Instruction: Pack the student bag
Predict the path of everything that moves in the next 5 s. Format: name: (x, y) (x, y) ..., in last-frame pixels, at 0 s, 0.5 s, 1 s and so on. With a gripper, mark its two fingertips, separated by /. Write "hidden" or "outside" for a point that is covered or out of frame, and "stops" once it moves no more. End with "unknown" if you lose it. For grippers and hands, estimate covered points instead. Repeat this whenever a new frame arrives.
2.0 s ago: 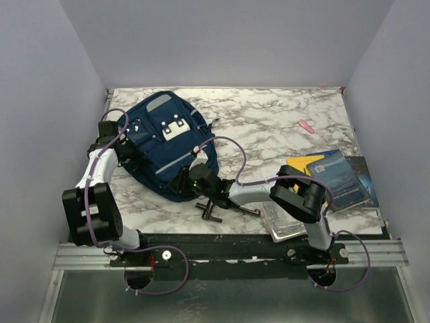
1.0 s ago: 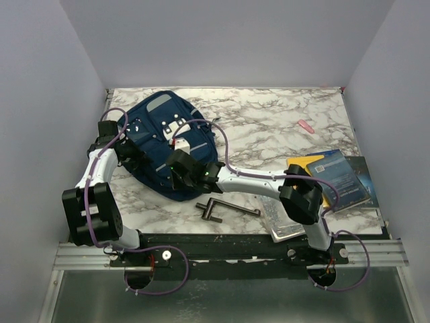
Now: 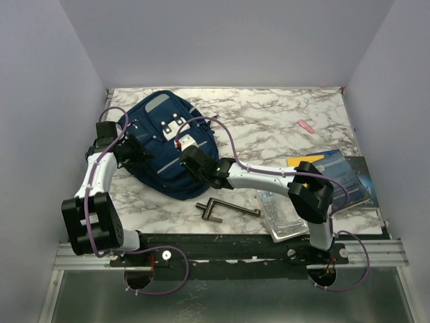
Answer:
robot's left gripper: (148, 164)/(154, 156) (168, 190)/(173, 176) (170, 179)/(171, 176) (159, 170)/(159, 170) (151, 173)/(151, 173) (150, 173)/(150, 173) (150, 172)/(150, 172) (151, 172)/(151, 172) (150, 171)/(150, 171) (151, 169)/(151, 169) (156, 166)/(156, 166)
robot's right gripper: (194, 171)/(194, 171) (192, 172)/(192, 172) (192, 173)/(192, 173) (199, 169)/(199, 169) (223, 147)/(223, 147) (209, 164)/(213, 156) (206, 166)/(208, 157) (203, 166)/(205, 155) (204, 163)/(204, 162) (204, 147)/(204, 147) (214, 142)/(222, 137)

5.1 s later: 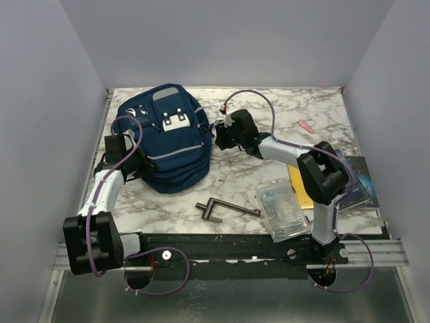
robot's right gripper: (215, 143)/(224, 139) (211, 154)/(220, 153) (212, 155)/(220, 144) (215, 144)/(214, 130) (210, 150)/(207, 136) (205, 149)/(201, 135) (203, 152)/(199, 139) (204, 154)/(200, 144) (203, 156)/(202, 149) (200, 150)/(200, 148) (205, 165)/(205, 165)

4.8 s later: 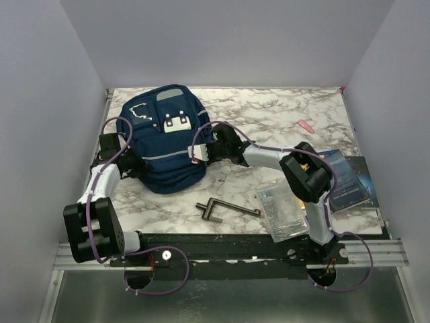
navy blue backpack: (166, 138) (166, 138) (166, 138) (166, 138) (166, 138) (166, 138) (166, 137) (165, 136) (174, 136) (177, 138) (177, 138)
robot's left gripper: (152, 167)/(152, 167) (153, 167)/(153, 167) (147, 169)/(155, 161) (147, 118)/(158, 112) (157, 129)/(161, 126) (152, 134)/(159, 129) (155, 130)/(155, 130) (135, 137)/(135, 137) (149, 150)/(149, 150) (160, 159)/(162, 156) (169, 154)/(180, 147)
robot's right gripper: (202, 155)/(202, 155) (205, 167)/(206, 166) (193, 139)/(199, 136) (177, 152)/(181, 152) (185, 155)/(187, 155) (185, 155)/(187, 155) (188, 155)/(189, 155) (192, 153)/(192, 153) (199, 134)/(208, 134) (280, 104)/(293, 108) (298, 119)/(313, 121)

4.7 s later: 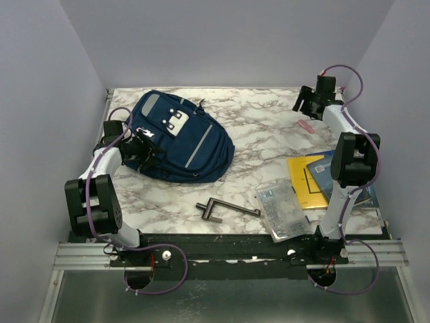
pink eraser: (306, 126) (301, 128) (296, 131) (235, 143) (198, 155) (196, 160) (197, 155) (198, 148) (198, 144) (181, 136) (171, 135)
robot's left gripper: (159, 160)/(165, 151) (175, 155)/(187, 149) (180, 152)/(191, 147) (186, 153)/(193, 144) (185, 155)/(189, 147) (189, 155)/(192, 151) (192, 147)/(193, 146) (193, 139)/(193, 138) (193, 136)/(193, 135) (172, 142)/(177, 135) (123, 128)/(135, 116)
robot's right gripper: (293, 109)/(306, 114) (297, 120)/(311, 121) (302, 128)/(304, 128) (235, 125)/(236, 125) (195, 155)/(196, 154) (192, 159)/(193, 158) (193, 161)/(203, 159) (205, 149)/(203, 153) (202, 148)/(201, 150) (191, 147)/(191, 147) (165, 142)/(165, 142)

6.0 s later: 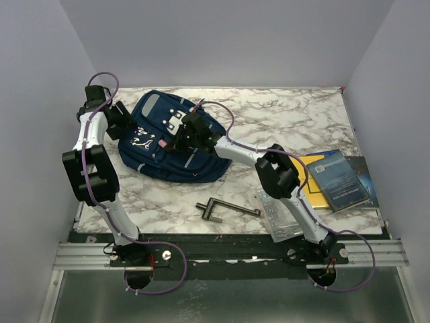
navy blue backpack: (176, 138) (176, 138) (179, 140) (185, 143) (191, 143) (191, 143) (194, 144) (198, 144) (201, 145) (203, 146) (204, 147)
pink eraser: (166, 145) (166, 145) (170, 145) (182, 146) (189, 144) (190, 149) (198, 148) (207, 147) (208, 148) (201, 154) (198, 156)
robot's left gripper: (126, 135)/(137, 126) (127, 135)/(138, 126) (134, 135)/(148, 127) (148, 143)/(159, 139) (169, 153)/(178, 152) (168, 151)/(177, 150) (171, 153)/(176, 153) (181, 156)/(187, 156) (186, 156)/(186, 156) (189, 154)/(189, 154) (191, 153)/(191, 153)
robot's right gripper: (168, 150)/(168, 150) (170, 151)/(170, 151) (165, 153)/(165, 153) (186, 152)/(186, 152) (191, 153)/(191, 153) (193, 157)/(193, 157) (194, 158)/(194, 158) (211, 154)/(211, 154) (215, 156)/(215, 156) (203, 160)/(203, 160) (190, 156)/(194, 156)

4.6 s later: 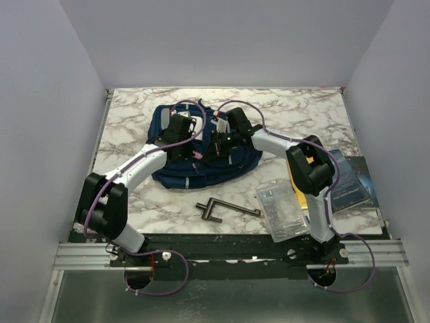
robot's left gripper: (190, 153)/(190, 153) (192, 153)/(192, 153) (195, 154)/(195, 154) (194, 157)/(194, 157) (197, 160)/(202, 157) (201, 159)/(204, 157) (202, 157)/(209, 153) (196, 176)/(203, 171) (192, 165)/(203, 163) (196, 145)/(207, 152) (210, 161)/(219, 172)
robot's right gripper: (203, 162)/(203, 162) (191, 157)/(197, 157) (195, 159)/(196, 159) (195, 163)/(197, 164) (203, 162)/(208, 160) (208, 172)/(212, 168) (209, 174)/(212, 171) (209, 170)/(209, 170) (210, 166)/(210, 166) (206, 145)/(208, 148) (225, 137)/(228, 142)

